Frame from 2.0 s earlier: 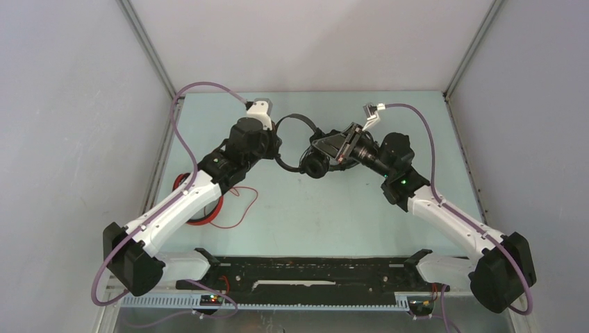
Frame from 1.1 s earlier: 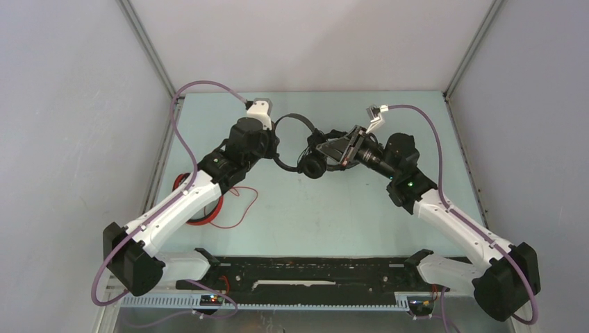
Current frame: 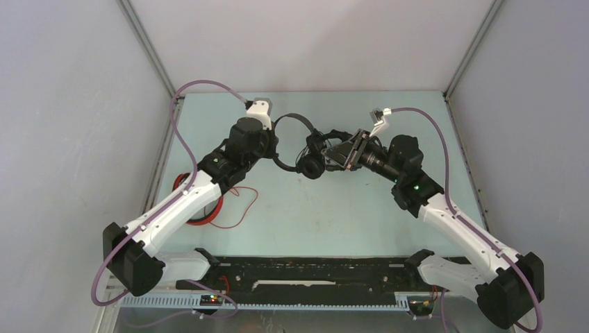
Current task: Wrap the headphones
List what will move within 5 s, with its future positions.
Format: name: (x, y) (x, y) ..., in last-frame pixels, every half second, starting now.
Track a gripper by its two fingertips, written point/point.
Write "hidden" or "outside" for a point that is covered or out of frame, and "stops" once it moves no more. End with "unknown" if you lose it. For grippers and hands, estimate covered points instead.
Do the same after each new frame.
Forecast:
robot's right gripper: (323, 150)/(324, 150) (326, 150)/(326, 150) (332, 131)/(332, 131) (310, 139)/(310, 139) (297, 139)/(297, 139) (302, 142)/(302, 142) (304, 140)/(307, 140) (308, 138)/(311, 137) (309, 138)/(312, 136) (298, 141)/(301, 139) (298, 149)/(301, 148)

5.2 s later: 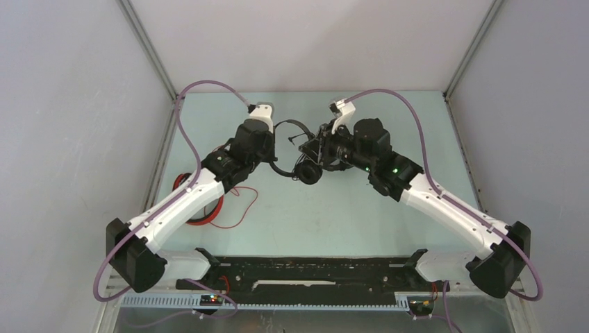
robot's left gripper: (273, 145)/(273, 145) (271, 142)/(271, 142) (270, 145)/(270, 145) (272, 159)/(272, 159) (268, 163)/(270, 163) (266, 162)/(275, 161) (266, 153)/(278, 152) (249, 136)/(264, 132) (184, 181)/(199, 159) (190, 215)/(193, 192) (203, 228)/(204, 215)
robot's right gripper: (300, 147)/(304, 145) (312, 150)/(323, 144) (323, 158)/(337, 151) (323, 158)/(338, 152) (319, 159)/(334, 154) (318, 159)/(331, 154) (318, 158)/(332, 153) (317, 159)/(330, 154) (312, 161)/(325, 156) stops

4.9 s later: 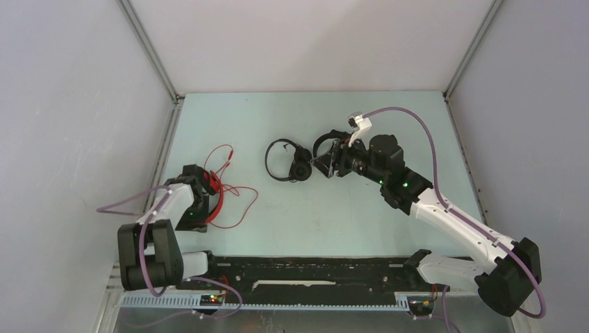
red headphones with red cable: (199, 198) (201, 188) (198, 151) (250, 156) (267, 166) (274, 171) (297, 157) (309, 155) (309, 159) (304, 162) (298, 165)
robot's left gripper: (202, 231)/(203, 213) (193, 212)/(193, 212) (175, 175)/(175, 175) (221, 149)/(221, 149) (237, 153)/(237, 153) (238, 155)/(250, 158) (219, 123)/(248, 146) (243, 131)/(264, 161) (272, 127)/(286, 152) (275, 123)/(287, 142) (280, 127)/(280, 127)
robot's right gripper: (311, 161)/(324, 155) (313, 159)/(326, 153) (314, 155)/(327, 147) (296, 160)/(312, 140) (273, 167)/(290, 146) (290, 153)/(298, 145) (311, 150)/(318, 148) (306, 158)/(305, 162) (303, 165)/(302, 169) (300, 167)/(300, 171) (298, 170)/(299, 174)

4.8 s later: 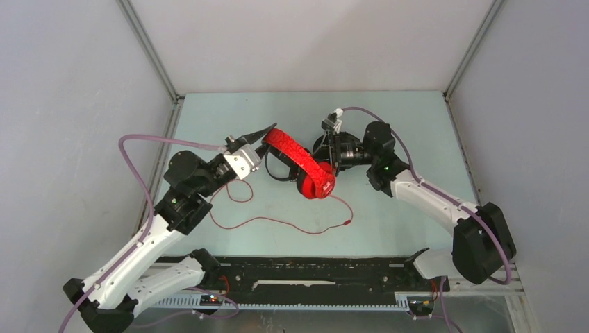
red headphones with red cable: (301, 164) (292, 168) (283, 173) (280, 185) (280, 189) (282, 190) (284, 191) (284, 189) (267, 167) (263, 149) (263, 141)
robot's left gripper: (281, 128)/(283, 131) (270, 135)/(270, 135) (258, 144)/(258, 144) (259, 159)/(259, 159) (263, 163)/(263, 163) (252, 157)/(263, 168) (259, 159)/(269, 170) (267, 163)/(267, 163) (235, 147)/(235, 147) (225, 124)/(225, 124) (233, 126)/(233, 126)
robot's right gripper: (298, 169)/(298, 173) (321, 146)/(322, 152) (326, 157)/(338, 143) (289, 163)/(300, 157) (284, 170)/(291, 167) (289, 167)/(293, 167) (291, 169)/(294, 170) (294, 169)/(302, 167) (317, 173)/(328, 152) (298, 190)/(308, 166) (292, 193)/(303, 170)

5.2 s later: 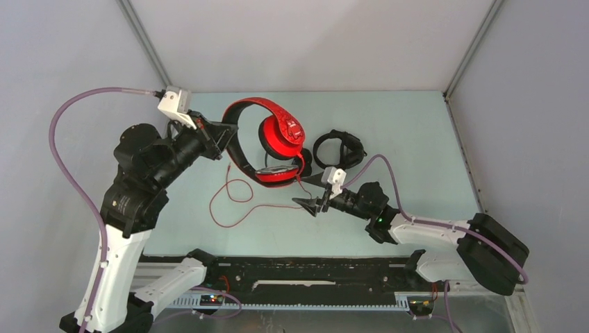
red headphones with red cable: (265, 141) (272, 147) (278, 164) (285, 202) (286, 215) (276, 200) (266, 185) (268, 170) (271, 156) (275, 145) (278, 143)
robot's left gripper: (236, 124)/(236, 124) (243, 123)/(243, 123) (261, 139)/(261, 139) (275, 176)/(275, 176) (275, 193)/(275, 193) (249, 177)/(249, 177) (240, 165)/(240, 165) (231, 149)/(231, 149) (234, 144)/(234, 144) (243, 143)/(243, 143) (249, 140)/(249, 140)
robot's right gripper: (292, 197)/(300, 179) (294, 198)/(295, 195) (298, 187)/(298, 187) (304, 170)/(304, 170) (317, 152)/(317, 152) (307, 168)/(307, 168) (285, 187)/(285, 186) (274, 187)/(274, 185) (263, 194)/(263, 189) (262, 202)/(263, 194) (263, 208)/(266, 196)

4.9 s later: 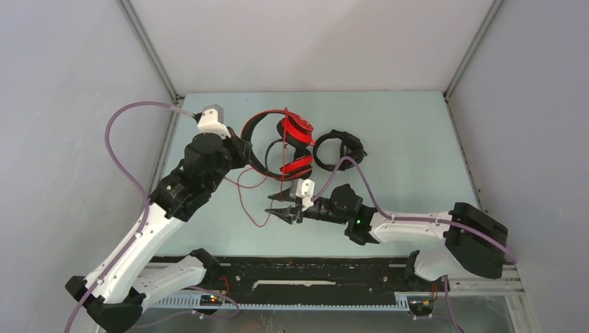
red headphones with red cable: (279, 144) (277, 138) (277, 135) (274, 130) (273, 130) (274, 130) (276, 132) (276, 134) (274, 138) (274, 151) (268, 138)
robot's left gripper: (249, 143)/(249, 143) (247, 136)/(247, 136) (248, 134)/(248, 134) (244, 129)/(244, 129) (244, 129)/(244, 129) (243, 129)/(243, 129) (248, 130)/(248, 130) (250, 132)/(250, 132) (242, 126)/(242, 126) (246, 140)/(246, 140) (234, 123)/(234, 123)
robot's right gripper: (265, 209)/(267, 197) (259, 206)/(264, 193) (250, 204)/(256, 190) (251, 197)/(260, 183) (252, 199)/(260, 186) (256, 196)/(267, 179) (250, 197)/(260, 181) (246, 200)/(253, 187) (263, 190)/(263, 190) (296, 177)/(296, 177) (294, 191)/(294, 191)

